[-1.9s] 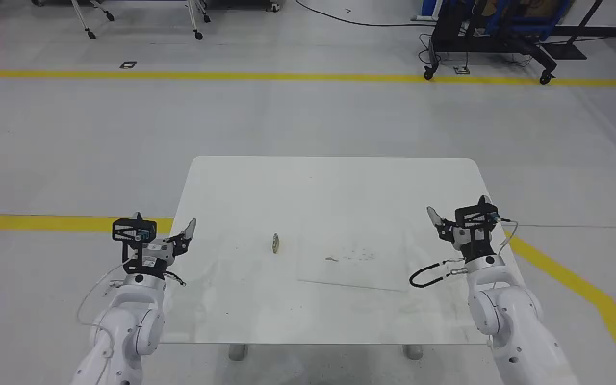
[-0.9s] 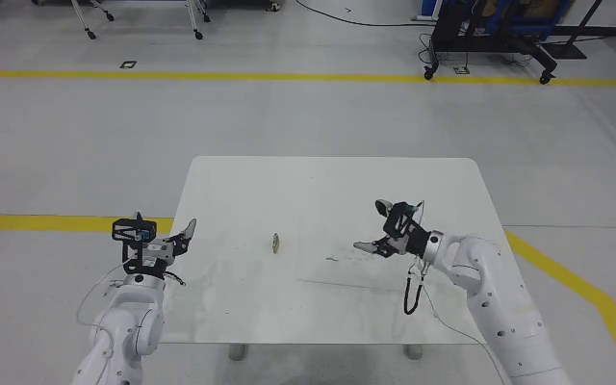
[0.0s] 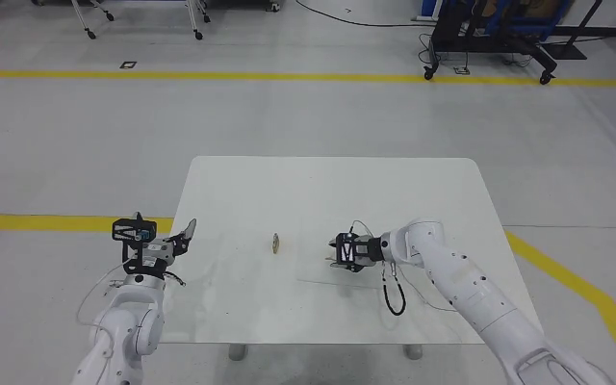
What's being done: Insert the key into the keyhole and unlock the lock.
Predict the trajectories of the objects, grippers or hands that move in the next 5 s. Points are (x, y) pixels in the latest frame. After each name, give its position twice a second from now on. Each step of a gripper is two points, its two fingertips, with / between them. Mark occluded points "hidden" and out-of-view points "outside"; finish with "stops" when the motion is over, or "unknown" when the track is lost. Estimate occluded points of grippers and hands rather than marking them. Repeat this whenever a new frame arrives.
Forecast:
small silver key: (332, 259) (332, 259) (331, 253) (335, 251) (353, 226) (349, 222) (345, 219) (338, 216) (330, 217) (324, 222) (320, 223)
robot's left gripper: (138, 213)/(200, 220) (138, 213)/(200, 220) (138, 213)/(200, 220) (138, 213)/(200, 220) (138, 213)/(200, 220) (145, 212)/(206, 220) (275, 194)/(294, 214) (286, 216)/(305, 236) (304, 226)/(306, 233) (311, 223)/(315, 226) (313, 223)/(317, 224)
robot's right gripper: (332, 269)/(332, 243) (328, 261)/(327, 255) (328, 252)/(328, 252) (332, 250)/(332, 250) (354, 225)/(354, 224) (365, 220)/(365, 220) (345, 210)/(345, 209) (342, 213)/(342, 213) (336, 204)/(336, 204) (328, 213)/(328, 213) (319, 216)/(319, 216)

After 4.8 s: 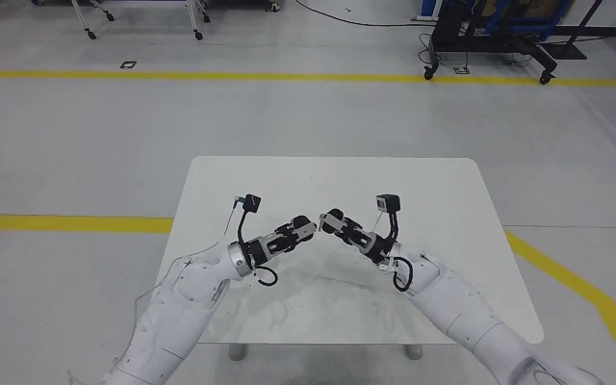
small silver key: (321, 223) (319, 223) (318, 222) (316, 223) (314, 227) (312, 240) (319, 236) (326, 232) (333, 228) (340, 223) (342, 222)
robot's left gripper: (312, 222)/(316, 224) (315, 224)/(317, 225) (314, 224)/(315, 224) (310, 219)/(311, 220) (308, 224)/(308, 224) (311, 236)/(311, 237) (312, 237)/(312, 237) (306, 231)/(311, 234) (275, 221)/(303, 241) (238, 222)/(282, 246) (253, 233)/(290, 256)
robot's right gripper: (325, 215)/(324, 215) (315, 215)/(315, 215) (318, 216)/(318, 216) (318, 222)/(317, 222) (324, 233)/(318, 227) (315, 240)/(312, 236) (314, 240)/(314, 240) (316, 241)/(316, 241) (345, 221)/(345, 221) stops

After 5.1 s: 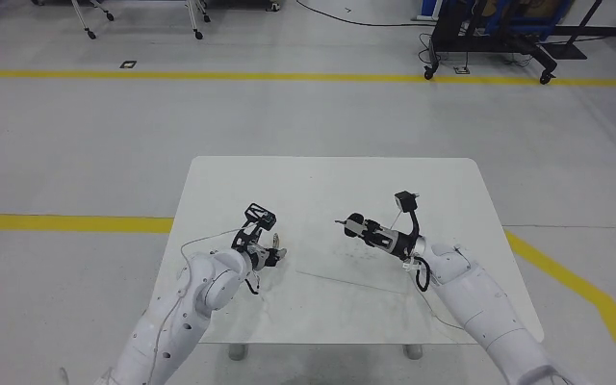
small silver key: (342, 222) (342, 222) (342, 222) (342, 222) (342, 222) (342, 222) (342, 222) (342, 222) (342, 222) (342, 222) (349, 208)
brass padlock: (275, 243) (275, 243) (276, 242) (277, 239) (276, 236) (276, 235) (275, 234) (274, 233) (279, 227) (287, 219) (308, 228)
robot's left gripper: (259, 235)/(290, 253) (271, 234)/(282, 241) (273, 236)/(274, 237) (274, 231)/(279, 233) (278, 229)/(279, 229) (274, 229)/(275, 230) (274, 226)/(278, 229) (274, 226)/(277, 228) (279, 221)/(280, 221) (289, 210)/(289, 210) (309, 223)/(309, 223)
robot's right gripper: (344, 221)/(344, 221) (344, 221)/(344, 221) (344, 221)/(344, 221) (344, 221)/(344, 221) (344, 221)/(344, 221) (344, 221)/(344, 221) (344, 221)/(344, 221) (344, 221)/(344, 221) (344, 221)/(344, 221) (344, 221)/(344, 221) (348, 207)/(348, 207)

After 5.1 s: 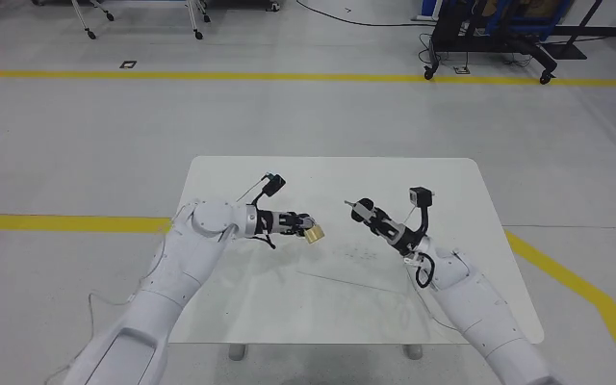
small silver key: (350, 204) (353, 205) (352, 211) (364, 203) (348, 211) (341, 228) (337, 238) stops
brass padlock: (313, 231) (316, 230) (319, 229) (326, 232) stops
robot's left gripper: (315, 223)/(315, 223) (320, 218)/(320, 218) (323, 224)/(323, 224) (330, 228)/(330, 227) stops
robot's right gripper: (354, 204)/(354, 204) (362, 204)/(362, 204) (357, 211)/(357, 211) (368, 203)/(369, 203) (353, 211)/(353, 211) (334, 236)/(334, 235) (340, 240)/(340, 239) stops

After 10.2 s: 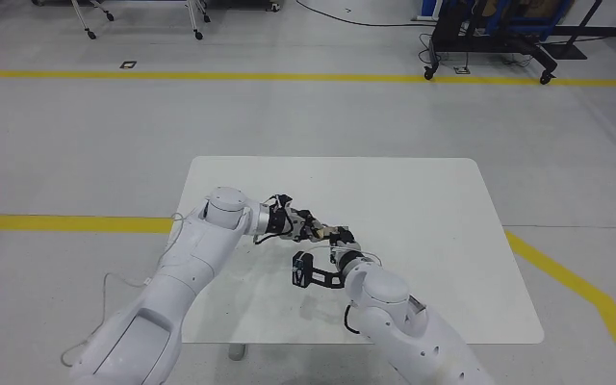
small silver key: (326, 233) (326, 232) (331, 234) (332, 235) (333, 219) (334, 212) (336, 216) (336, 217) (337, 218) stops
brass padlock: (322, 231) (322, 231) (324, 229) (324, 228) (324, 210) (324, 202) (327, 206) (328, 207) stops
robot's left gripper: (329, 228)/(329, 227) (329, 227)/(330, 227) (329, 226)/(329, 226) (329, 225)/(329, 224) (325, 201)/(325, 200) (325, 195)/(326, 195) (329, 199)/(329, 199) (330, 200)/(330, 200) (330, 201)/(330, 200) (328, 197)/(328, 197) (332, 204)/(332, 204)
robot's right gripper: (331, 240)/(332, 229) (333, 247)/(337, 224) (339, 241)/(339, 240) (336, 235)/(337, 234) (334, 254)/(352, 205) (327, 245)/(355, 198) (330, 224)/(341, 205) (335, 215)/(336, 214) (329, 230)/(347, 203) (338, 232)/(345, 220) (339, 228)/(340, 227)

